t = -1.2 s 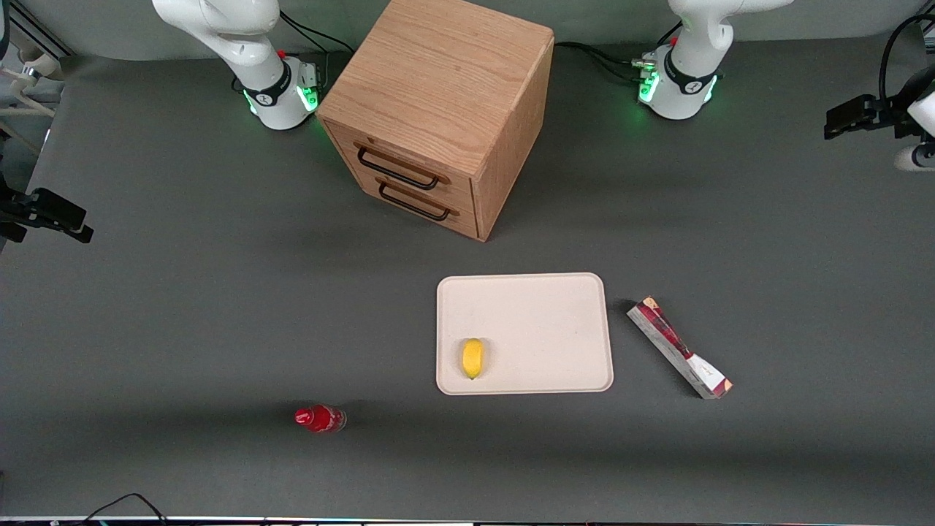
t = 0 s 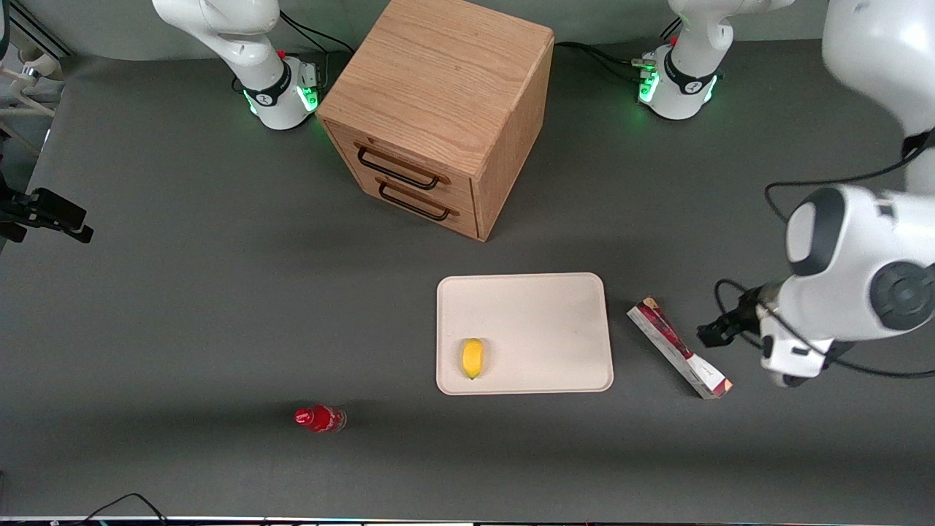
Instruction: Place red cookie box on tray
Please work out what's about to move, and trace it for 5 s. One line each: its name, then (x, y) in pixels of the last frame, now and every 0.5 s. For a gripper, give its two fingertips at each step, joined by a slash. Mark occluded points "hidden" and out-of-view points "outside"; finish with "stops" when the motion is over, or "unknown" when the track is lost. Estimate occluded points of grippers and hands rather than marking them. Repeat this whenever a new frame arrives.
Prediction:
red cookie box: (679, 348) (679, 348) (679, 348) (690, 349) (659, 337) (615, 321) (588, 313) (579, 320) (565, 329) stops
gripper: (704, 330)/(742, 303) (668, 363)/(698, 337) (674, 356)/(683, 347) (693, 355)/(695, 353) (660, 334)/(663, 332) (610, 314)/(612, 314) (592, 319)/(596, 318) (599, 327)/(631, 319) (706, 286)/(758, 274) (839, 192)/(906, 189) (830, 133)/(894, 131)

